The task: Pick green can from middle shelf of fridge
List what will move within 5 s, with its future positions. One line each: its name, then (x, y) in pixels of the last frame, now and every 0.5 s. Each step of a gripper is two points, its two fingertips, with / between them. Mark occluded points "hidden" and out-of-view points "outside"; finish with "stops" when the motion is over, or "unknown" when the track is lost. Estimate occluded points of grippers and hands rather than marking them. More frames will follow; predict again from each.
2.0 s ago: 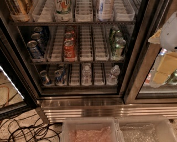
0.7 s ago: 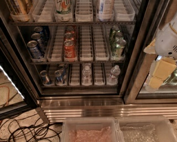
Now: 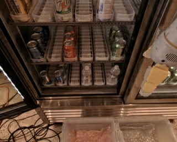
robot gripper: (144, 94)/(144, 55) (136, 94)/(143, 59) (127, 93)/(142, 63) (123, 92)/(138, 63) (110, 89)/(128, 64) (103, 84)/(123, 63) (103, 84)/(124, 62) (102, 82)/(122, 63) (103, 78)/(122, 63) (105, 75)/(123, 63) (107, 72)/(126, 62)

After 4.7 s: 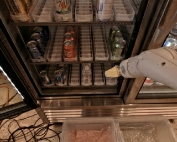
robot gripper: (106, 74)/(124, 63) (108, 71)/(126, 62) (107, 68)/(125, 60) (106, 66)/(124, 58) (106, 66)/(123, 58) (106, 66)/(123, 58) (106, 64)/(123, 56) (108, 61)/(124, 54) (112, 60)/(126, 53) (113, 58)/(127, 52) (113, 58)/(126, 52)

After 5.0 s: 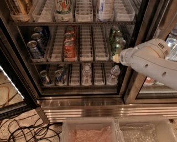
robot gripper: (113, 58)/(126, 52) (112, 56)/(125, 50) (111, 53)/(124, 48) (110, 53)/(122, 49) (110, 53)/(122, 49) (109, 53)/(123, 49) (109, 53)/(123, 49) (108, 53)/(123, 49) (108, 53)/(123, 48) (108, 52)/(123, 48) (108, 50)/(122, 46)

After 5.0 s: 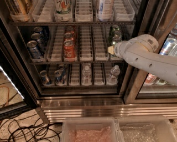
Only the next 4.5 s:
green soda can: (116, 46) (116, 46) (116, 47) (116, 47) (117, 46) (118, 43) (121, 38) (123, 36) (121, 50) (119, 62)
robot gripper: (108, 50)/(122, 46) (109, 49)/(122, 46) (109, 50)/(121, 47) (110, 51)/(121, 47) (110, 49)/(122, 46) (111, 46)/(123, 43) (113, 40)/(126, 36) (116, 38)/(128, 33) (113, 51)/(126, 46) (110, 62)/(124, 57)

